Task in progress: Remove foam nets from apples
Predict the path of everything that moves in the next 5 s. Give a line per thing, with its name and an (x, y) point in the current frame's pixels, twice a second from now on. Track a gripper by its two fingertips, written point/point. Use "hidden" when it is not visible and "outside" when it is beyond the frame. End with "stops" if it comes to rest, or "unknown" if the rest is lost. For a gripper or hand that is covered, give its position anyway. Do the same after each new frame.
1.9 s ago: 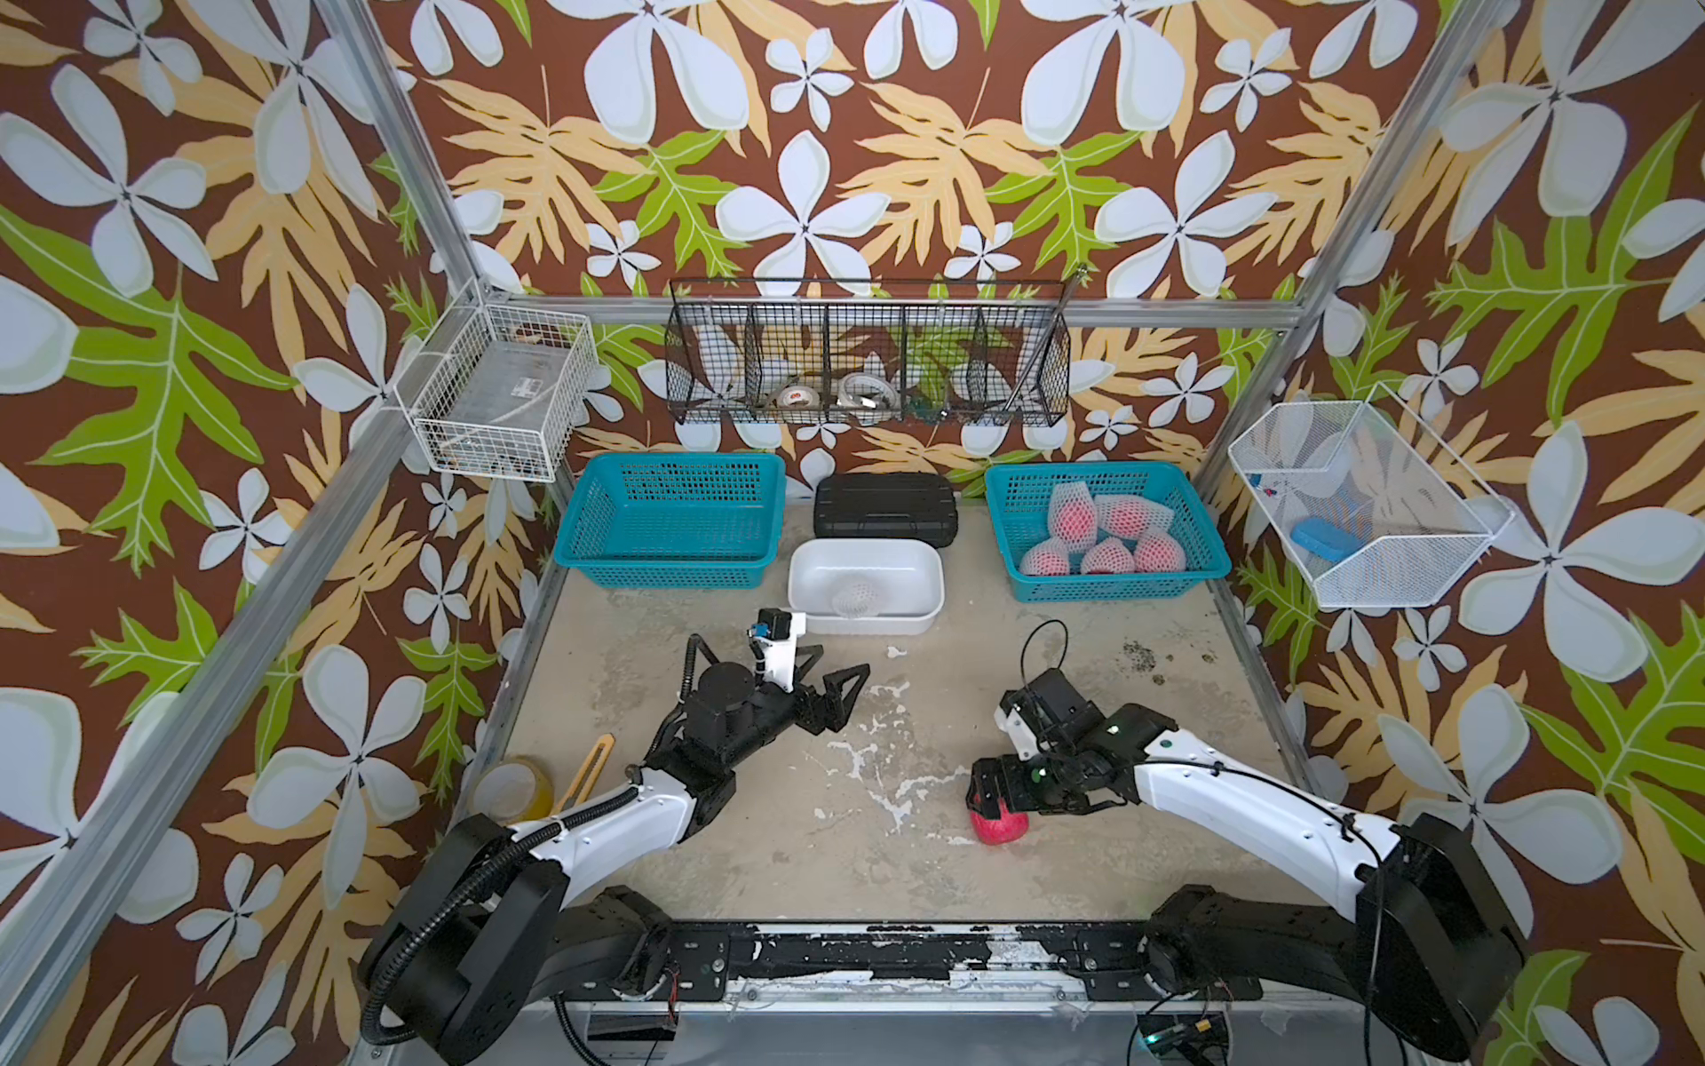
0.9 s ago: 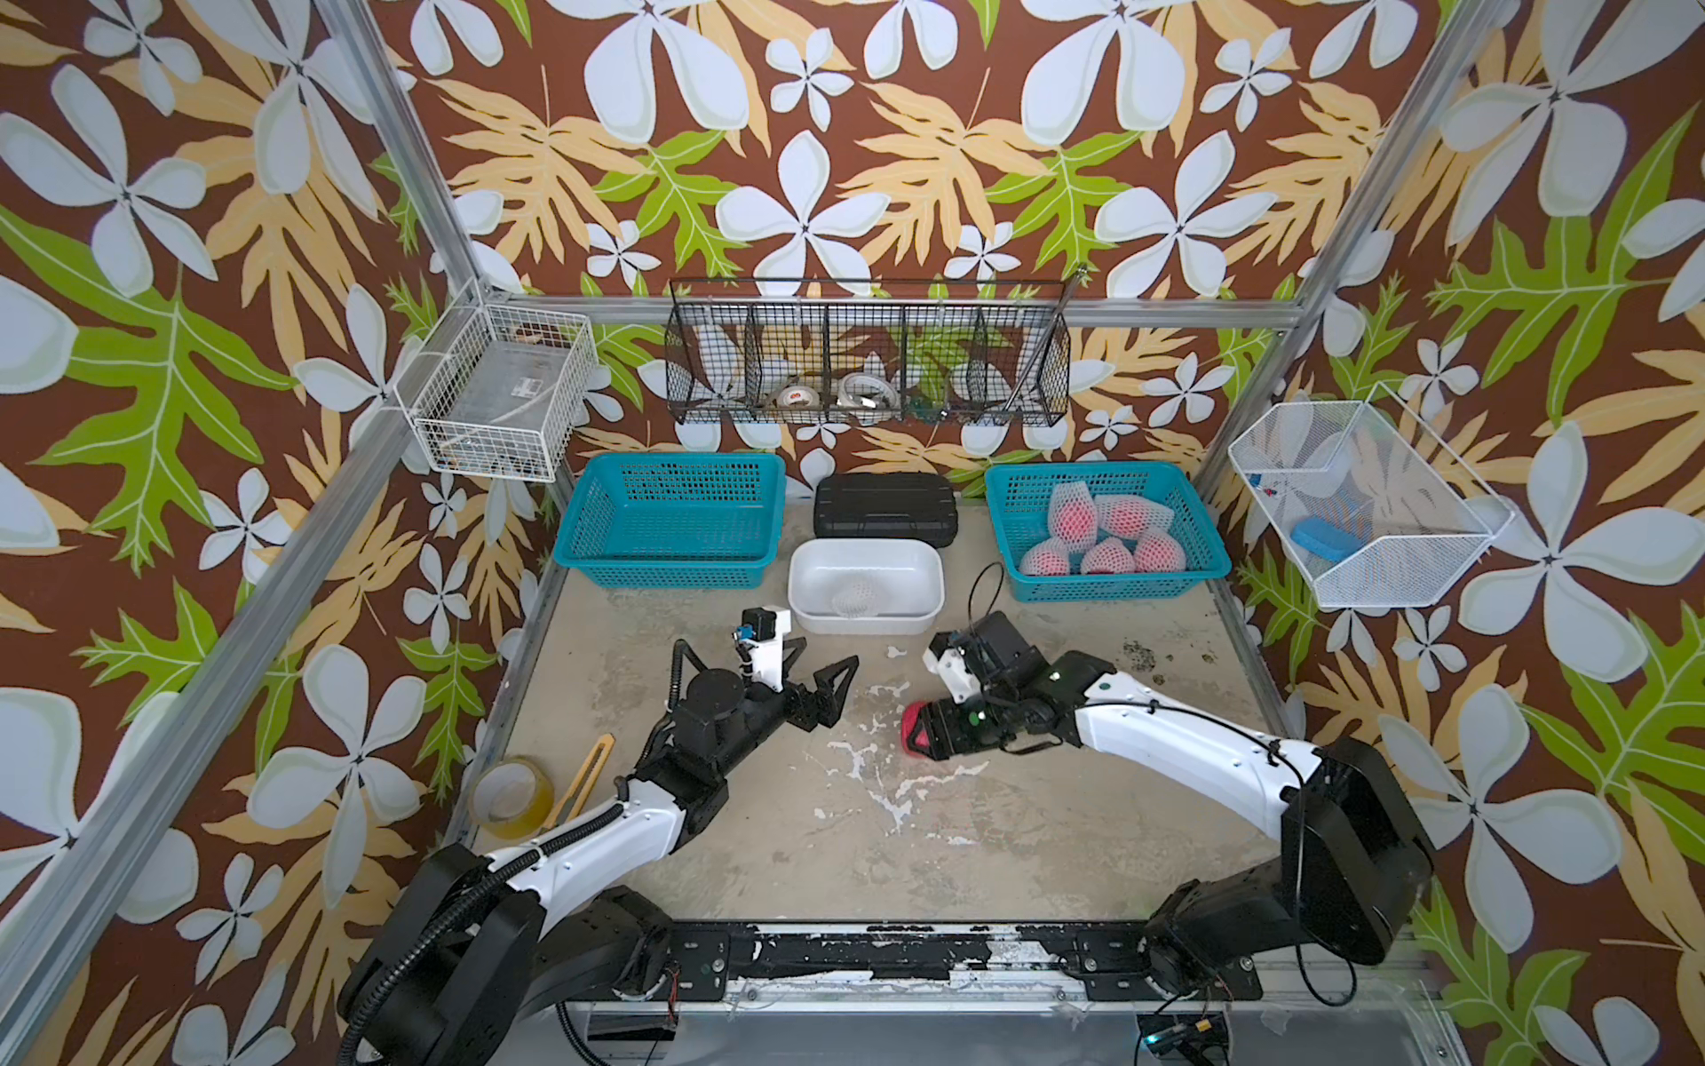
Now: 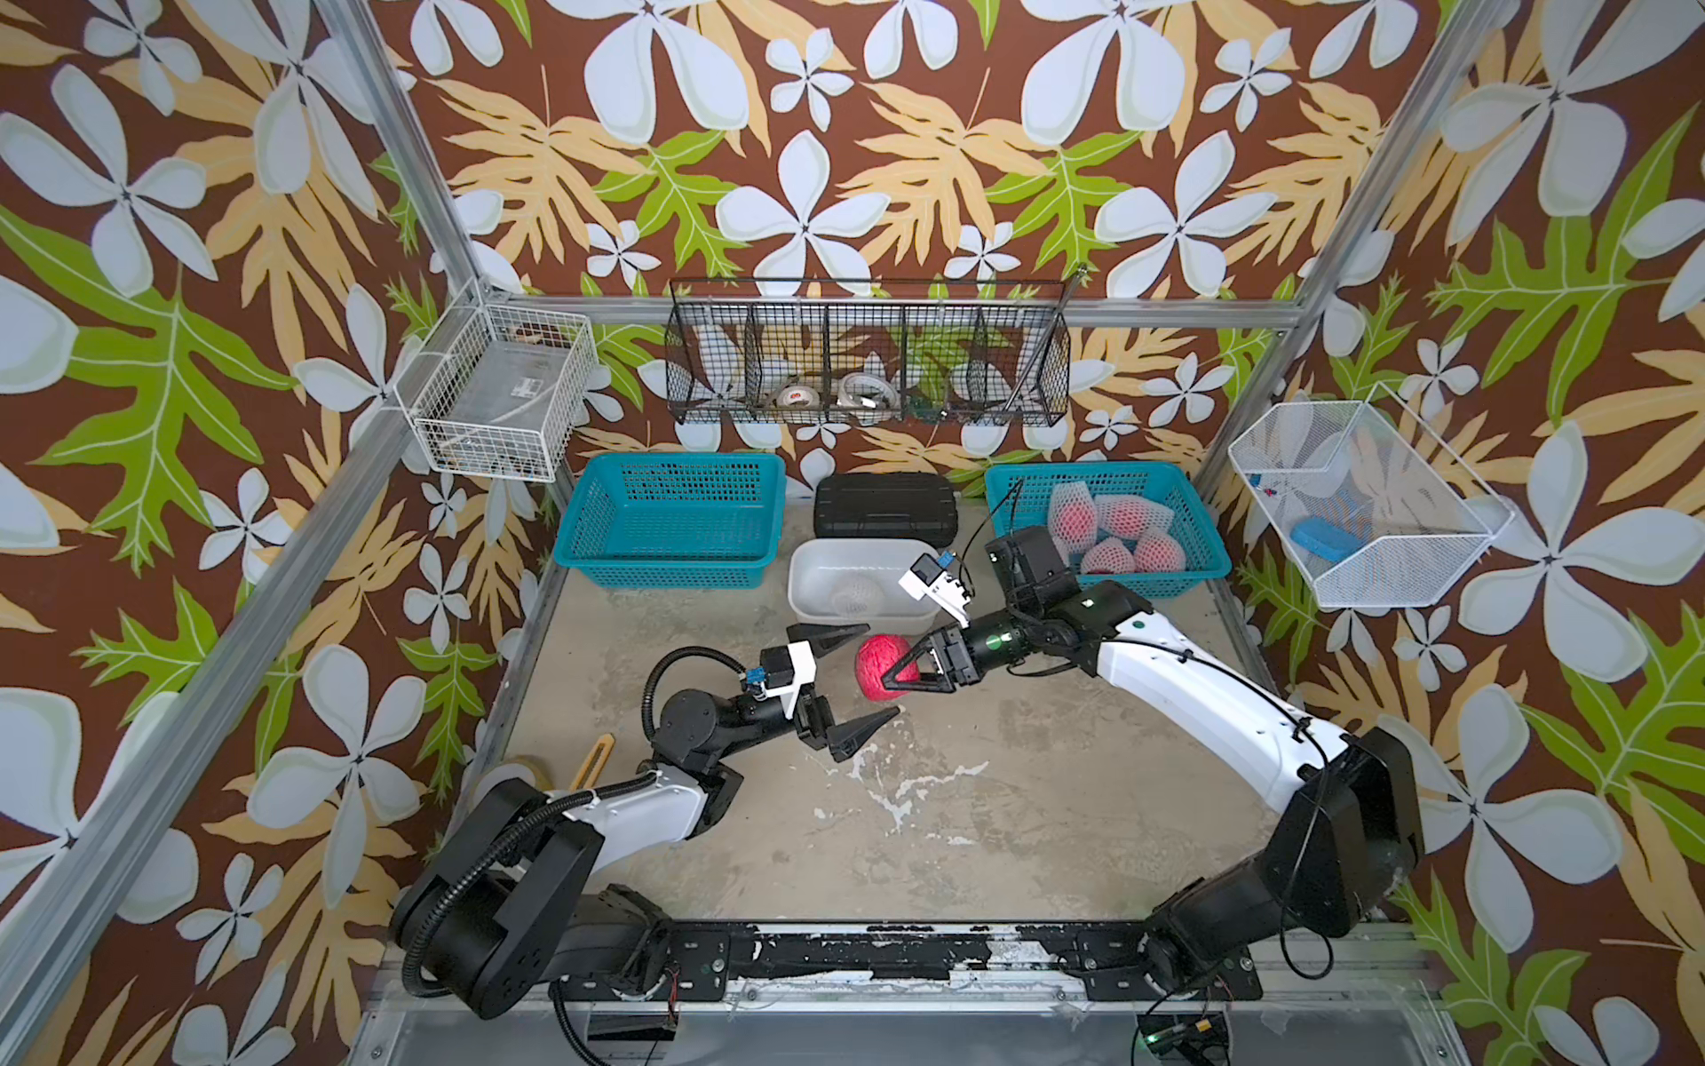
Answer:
red apple: (887, 666) (879, 666) (882, 666) (804, 531) (694, 479) (674, 482) hidden hidden (679, 533) hidden (621, 536)
robot's left gripper: (868, 628)/(897, 707) (881, 638)/(900, 692) (884, 633)/(902, 687) (773, 468)/(817, 495) (672, 452)/(716, 461) (671, 478)/(710, 489) (680, 500)/(717, 510) (678, 491)/(719, 500) (667, 472)/(724, 486) (692, 481)/(755, 489) (718, 494)/(777, 498)
robot's right gripper: (884, 683)/(896, 676) (881, 684)/(890, 677) (885, 666)/(898, 656) (999, 551)/(1040, 558) (1019, 528)/(1062, 539) (1013, 537)/(1054, 546) (1082, 499)/(1119, 516) (1065, 484)/(1101, 495) (1057, 487)/(1095, 494) (1048, 497)/(1089, 502) (1038, 509)/(1091, 512)

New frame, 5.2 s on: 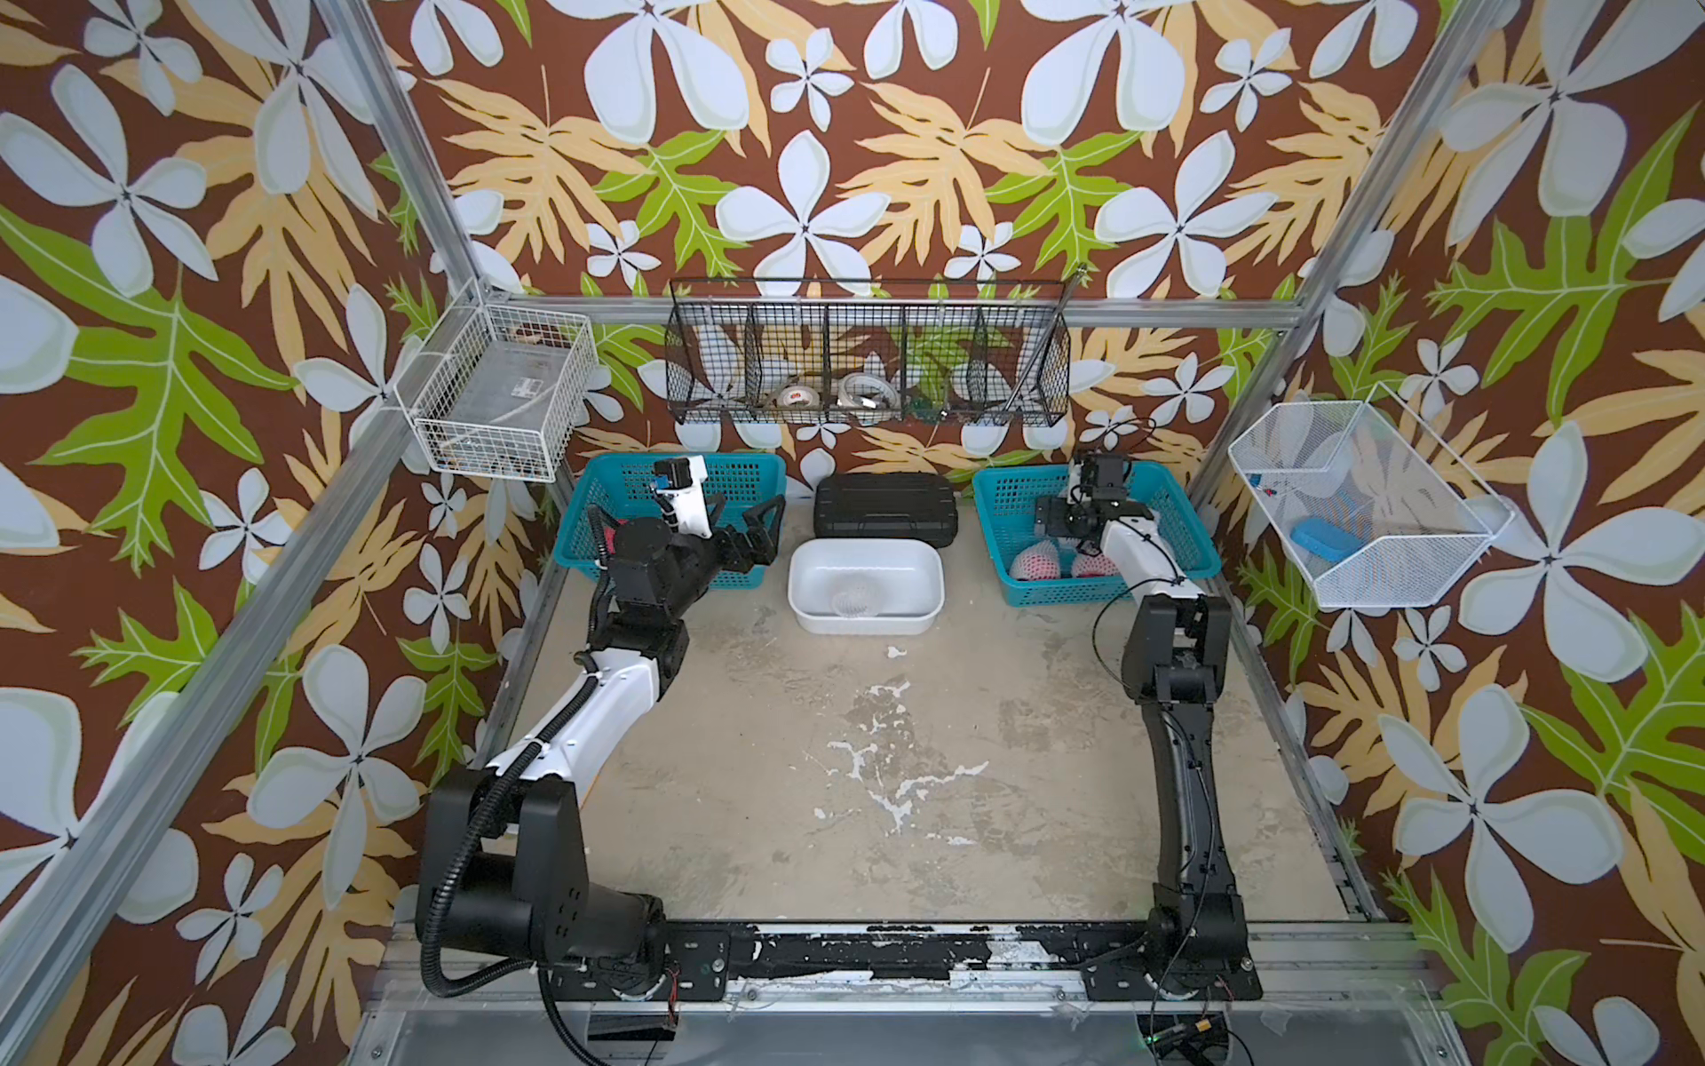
red apple: (1063, 525) hidden (1098, 512) (1021, 625) (931, 718) (890, 736) (890, 737) (894, 738) (890, 738) (884, 706) (901, 694)
white foam net: (1060, 520) hidden (1098, 506) (1021, 618) (930, 710) (888, 728) (888, 730) (891, 734) (887, 735) (884, 705) (874, 677)
robot's left gripper: (725, 496)/(782, 499) (729, 498)/(783, 498) (778, 534)/(835, 538) (785, 630)/(840, 641) (770, 680)/(826, 688) stops
robot's right gripper: (1040, 515)/(1091, 518) (1049, 508)/(1081, 510) (1068, 459)/(1103, 463) (954, 604)/(985, 594) (910, 766)/(935, 744) (870, 774)/(897, 739) (869, 755)/(907, 707) (909, 776)/(951, 742) (899, 767)/(916, 755) (897, 703)/(899, 702) (899, 707)/(901, 706)

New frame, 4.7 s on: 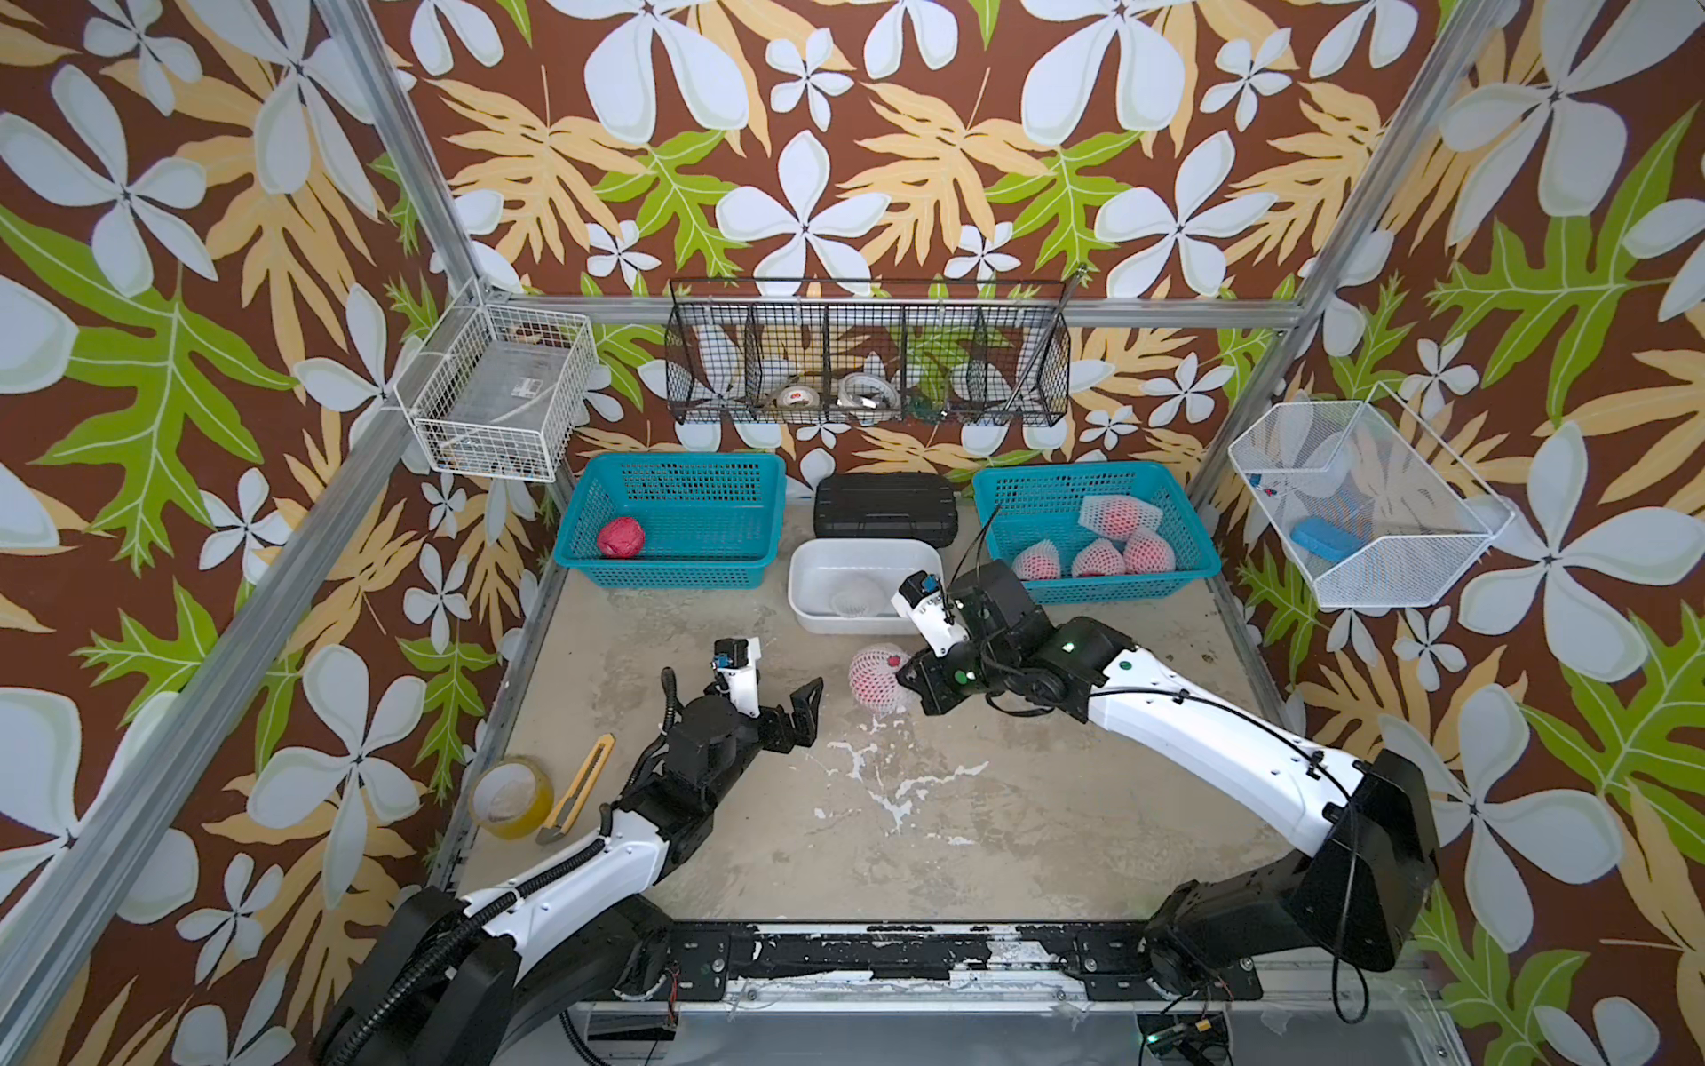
red apple: (882, 680) (914, 704) (927, 660) (940, 657) (959, 666) stops
white foam net: (882, 677) (869, 677) (888, 616) (876, 571) (863, 555) (882, 543) (893, 560) (895, 582) stops
robot's left gripper: (760, 674)/(820, 682) (756, 672)/(817, 681) (757, 663)/(820, 672) (777, 623)/(839, 635) (779, 624)/(841, 637) (781, 617)/(844, 630) (790, 621)/(849, 635) (792, 619)/(850, 632) (795, 620)/(852, 633) (798, 618)/(854, 631) (801, 634)/(858, 651)
robot's right gripper: (898, 681)/(900, 680) (888, 685)/(890, 684) (892, 637)/(894, 636) (885, 554)/(887, 554) (862, 572)/(879, 566) (875, 542)/(910, 530) (882, 576)/(916, 565) (876, 580)/(908, 569) (890, 584)/(896, 582) (882, 572)/(934, 554) (953, 671)/(1006, 658)

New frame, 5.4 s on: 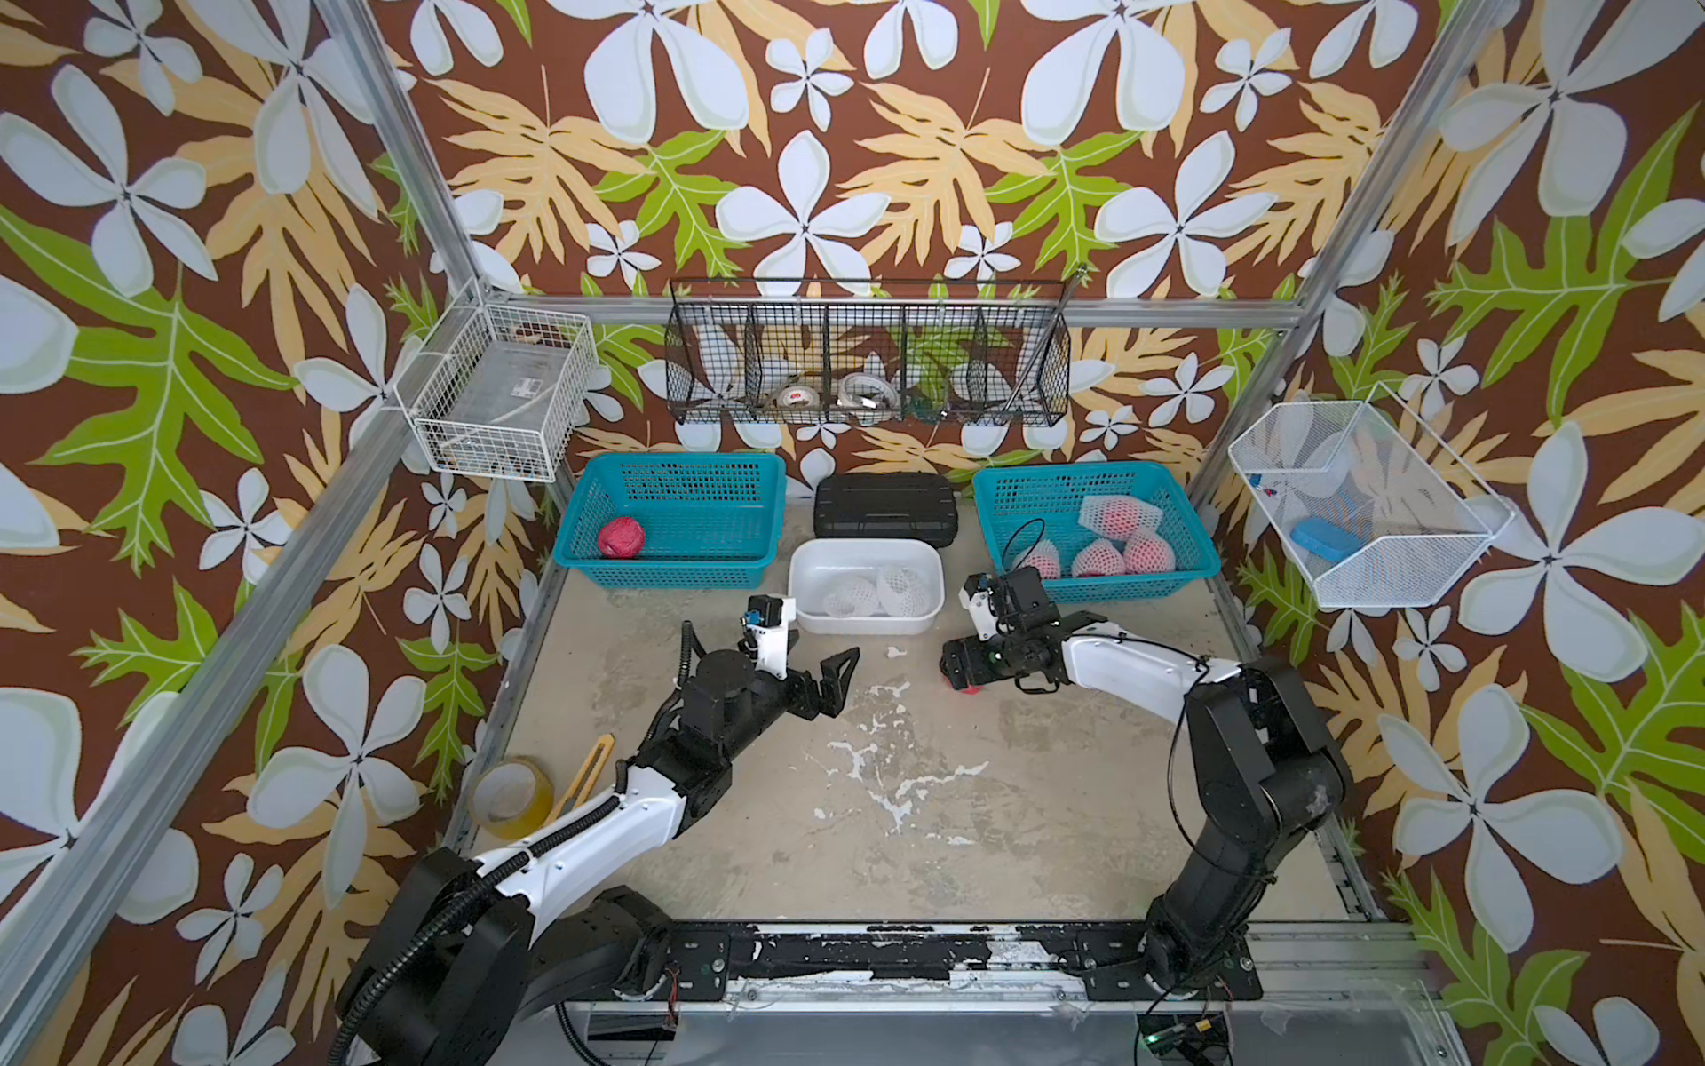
red apple: (967, 666) (937, 672) (904, 678) (876, 692) (862, 702) (830, 647) (755, 526) (679, 490) hidden hidden hidden
robot's left gripper: (799, 634)/(857, 652) (798, 632)/(856, 649) (818, 664)/(868, 709) (843, 657)/(888, 726) (861, 667)/(891, 721) (848, 631)/(884, 676) (735, 476)/(780, 492) (666, 487)/(707, 498) (650, 512)/(688, 522) (638, 505)/(689, 520) (625, 477)/(683, 493)
robot's right gripper: (942, 668)/(990, 658) (947, 675)/(979, 668) (908, 637)/(931, 630) (852, 715)/(864, 705) (847, 714)/(855, 703) (851, 681)/(869, 657) (940, 606)/(990, 597) (952, 610)/(1007, 601) (996, 567)/(1041, 571) (1047, 507)/(1088, 521) (1035, 527)/(1070, 533)

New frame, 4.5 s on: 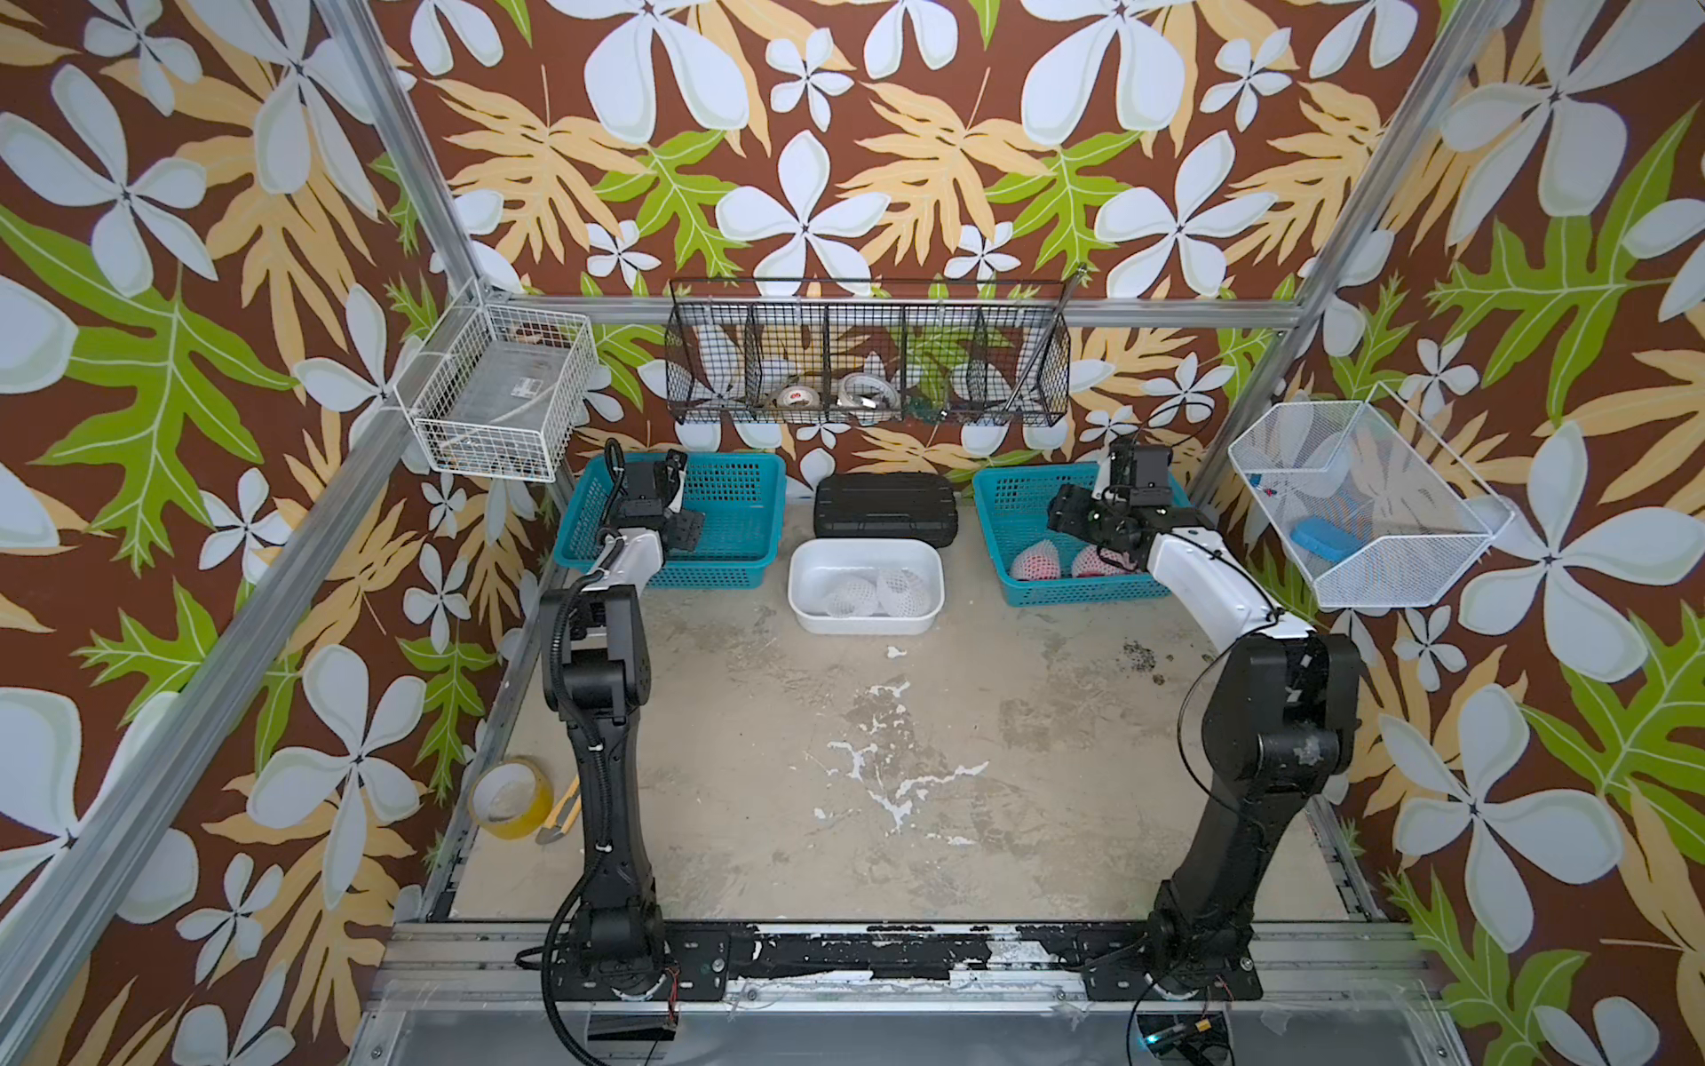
red apple: (1036, 562) (1036, 562) (1036, 562) (1036, 562) (1040, 542) (990, 558) (923, 661) (887, 722) stops
white foam net: (1036, 562) (1036, 562) (1036, 562) (1036, 562) (1040, 542) (990, 558) (923, 661) (887, 724) stops
robot's left gripper: (638, 505)/(689, 520) (625, 477)/(683, 493) (634, 448)/(700, 460) (679, 460)/(745, 469) (680, 455)/(747, 458) (727, 532)/(786, 528) (727, 650)/(784, 646) (733, 672)/(787, 666) stops
robot's right gripper: (1047, 507)/(1088, 521) (1035, 527)/(1071, 533) (1011, 551)/(1049, 553) (1006, 576)/(1059, 573) (1015, 542)/(1057, 541) (977, 505)/(1019, 502) (893, 693)/(928, 674) (860, 726)/(902, 705) (854, 690)/(908, 668) (878, 705)/(926, 684) (872, 756)/(918, 743)

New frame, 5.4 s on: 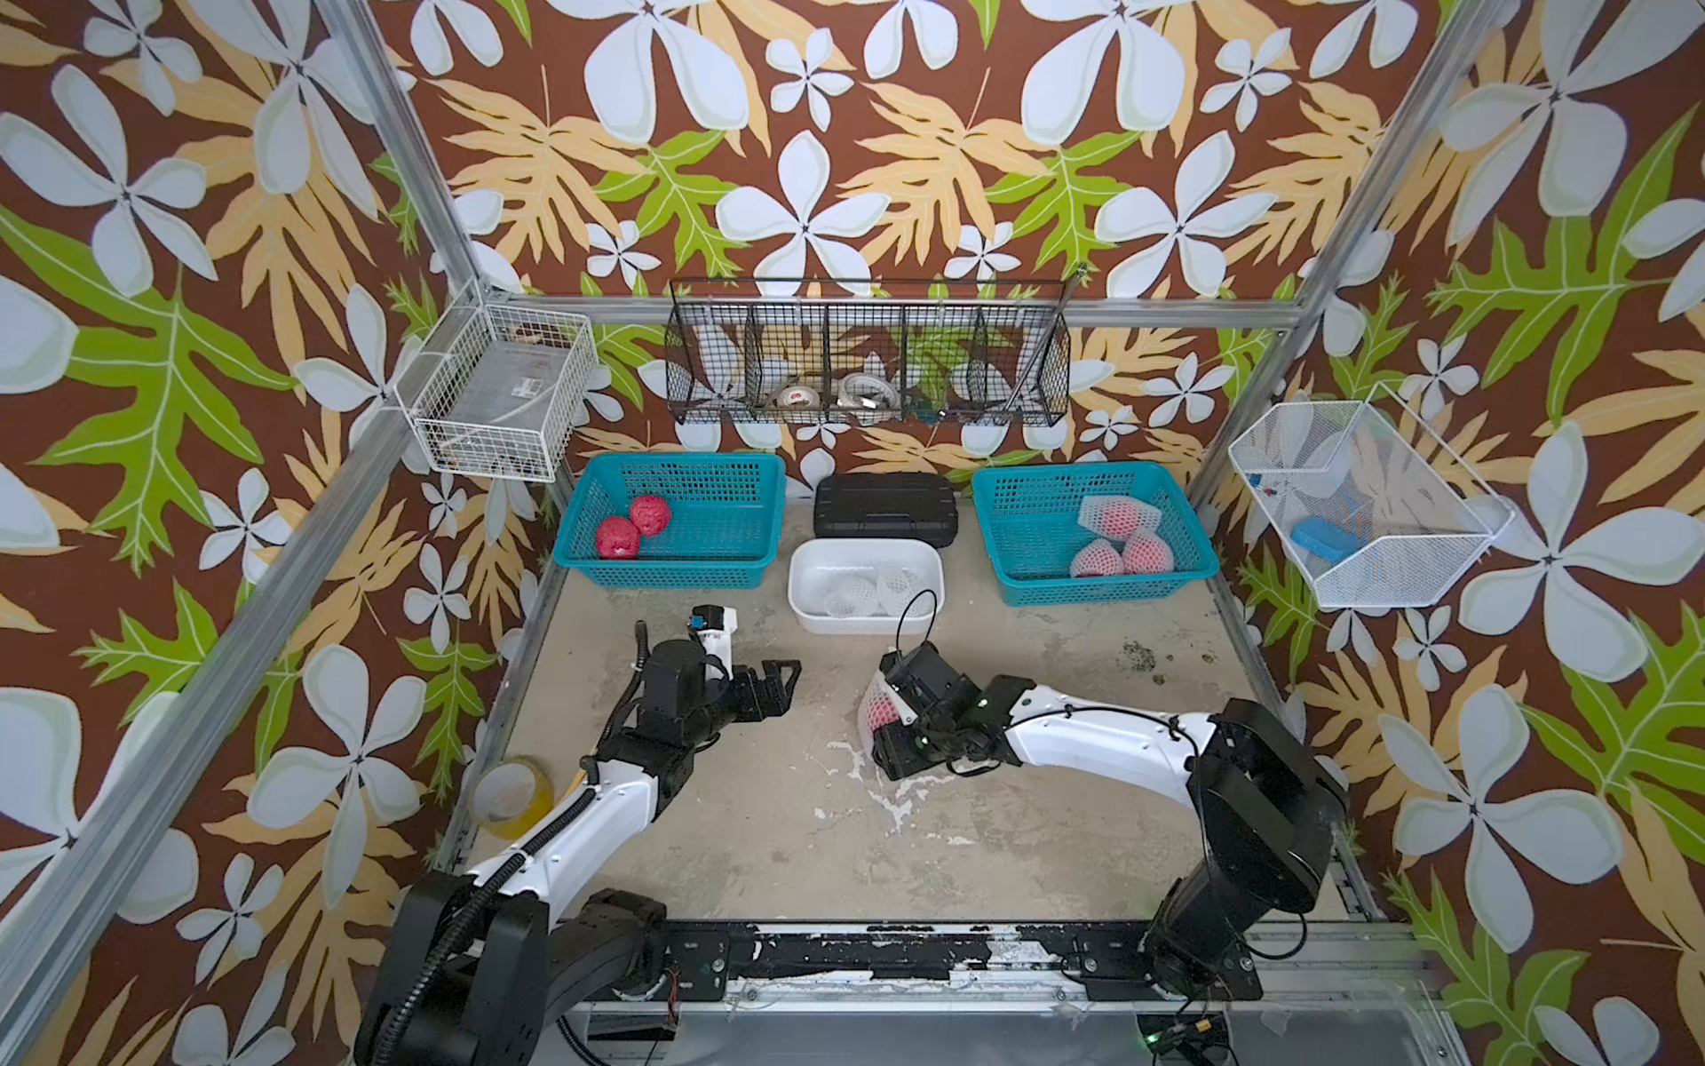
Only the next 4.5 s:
red apple: (887, 717) (877, 715) (869, 708) (861, 702) (856, 709) (871, 762) (869, 749) (869, 738) (869, 728) (869, 719)
white foam net: (885, 714) (875, 710) (867, 704) (858, 702) (854, 709) (869, 762) (869, 749) (869, 738) (869, 728) (869, 719)
robot's right gripper: (876, 757)/(913, 743) (882, 729)/(897, 723) (881, 711)/(884, 710) (872, 688)/(874, 687) (866, 698)/(868, 696) (878, 741)/(880, 740) (872, 725)/(885, 716) (866, 724)/(871, 721) (871, 680)/(873, 679) (876, 708)/(880, 706)

